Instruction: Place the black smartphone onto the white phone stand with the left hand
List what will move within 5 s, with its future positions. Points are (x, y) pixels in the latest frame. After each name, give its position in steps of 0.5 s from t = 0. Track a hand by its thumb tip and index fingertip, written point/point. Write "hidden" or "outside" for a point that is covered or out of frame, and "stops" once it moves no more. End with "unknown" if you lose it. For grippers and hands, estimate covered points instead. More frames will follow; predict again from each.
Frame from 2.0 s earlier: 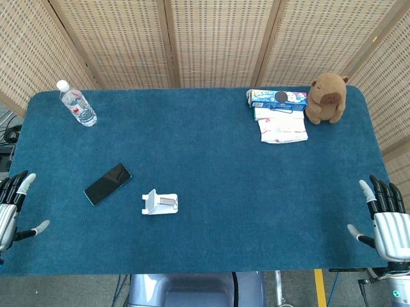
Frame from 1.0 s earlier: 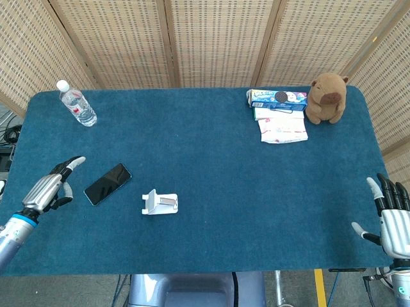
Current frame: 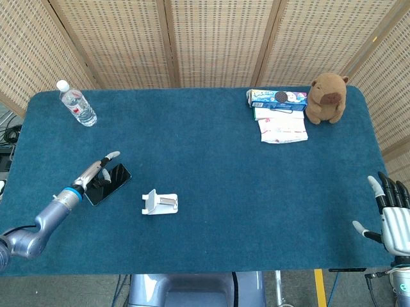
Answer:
left hand: (104, 170)/(119, 153) (112, 175)/(128, 158) (123, 186)/(142, 169) (125, 197)/(137, 166) (119, 198)/(120, 158) (117, 197)/(115, 162) (118, 197)/(116, 169) (119, 197)/(117, 172) (120, 198)/(117, 173) (120, 198)/(116, 177) (120, 191)/(115, 168)

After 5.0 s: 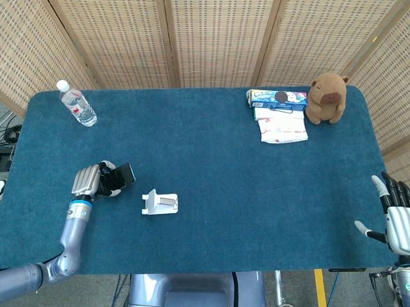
black smartphone: (114, 181) (122, 168) (130, 188) (144, 202) (150, 196) (152, 196) (152, 196) (152, 197) (152, 199) stops
left hand: (120, 191)/(115, 168) (128, 181)/(124, 155) (131, 203)/(132, 174) (144, 217)/(147, 189) (150, 211)/(152, 184) (151, 210)/(153, 184) (151, 210)/(152, 184) (151, 211)/(152, 185) (152, 214)/(145, 168) (146, 214)/(138, 168) (143, 211)/(134, 165)

